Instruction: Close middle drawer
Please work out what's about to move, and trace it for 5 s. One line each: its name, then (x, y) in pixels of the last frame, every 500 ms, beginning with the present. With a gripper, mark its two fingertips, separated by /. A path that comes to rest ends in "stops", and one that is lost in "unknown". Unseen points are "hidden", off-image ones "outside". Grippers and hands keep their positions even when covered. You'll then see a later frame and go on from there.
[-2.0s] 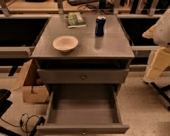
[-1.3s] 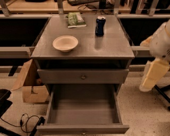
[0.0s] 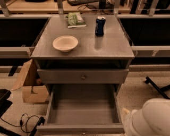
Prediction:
gripper: (123, 109)/(118, 135) (118, 129)/(114, 135) (117, 135)/(112, 135) (116, 135)/(112, 135) (113, 135)/(108, 135) (100, 135)/(97, 135) (92, 135)/(92, 135) (92, 135)/(92, 135) (91, 135)/(91, 135) (91, 134)/(91, 135) (90, 134)/(90, 135)

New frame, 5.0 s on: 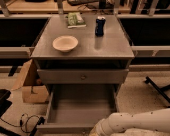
gripper: (90, 134)/(90, 135) (89, 134)/(89, 135) (90, 133)/(89, 135) (93, 127)/(87, 135) (93, 127)/(87, 135) (91, 131)/(89, 135) (90, 134)/(90, 135) (95, 135)/(95, 135) (98, 135)/(98, 135) (96, 135)/(96, 135) (93, 135)/(93, 135)

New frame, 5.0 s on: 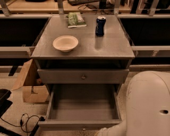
grey wooden drawer with knob: (83, 107) (83, 106) (83, 105) (83, 104) (83, 103) (83, 103) (83, 102) stops
gripper: (93, 135)/(93, 135) (92, 133)/(92, 134) (90, 129)/(90, 130) (90, 127)/(90, 128) (89, 125)/(89, 126) (88, 123)/(88, 124) (88, 121)/(88, 123) (87, 120)/(87, 122) (88, 119)/(87, 123) (88, 118)/(86, 124) (89, 117)/(86, 126)

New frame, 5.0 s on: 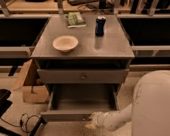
grey wooden drawer with knob: (83, 101) (83, 99) (83, 98) (83, 98) (83, 98) (83, 98) (83, 97) stops
gripper: (89, 117)/(86, 126) (91, 114)/(85, 132) (91, 112)/(86, 128) (89, 115)/(86, 123) (86, 118)/(86, 120) (86, 116)/(86, 117) (87, 114)/(87, 115) (86, 113)/(86, 114) (86, 112)/(86, 113) (87, 120)/(87, 122) (88, 125)/(88, 127)

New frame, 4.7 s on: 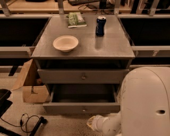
gripper: (87, 123)/(87, 124) (88, 126)/(88, 128) (89, 130)/(89, 131) (89, 127)/(89, 128) (85, 111)/(85, 112) (85, 111)/(85, 112) (85, 111)/(85, 112) (84, 111)/(84, 112) (85, 110)/(83, 114) (86, 108)/(82, 117) (87, 105)/(82, 123)

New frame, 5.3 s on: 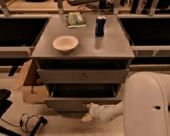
gripper: (87, 105)/(82, 120) (94, 107)/(93, 114) (104, 115)/(104, 116) (105, 117)/(105, 118) (105, 114)/(105, 115) (103, 109)/(103, 111) (102, 106)/(102, 108) (102, 106)/(102, 108) (103, 108)/(103, 109) (102, 111)/(102, 112) (102, 113)/(102, 115)

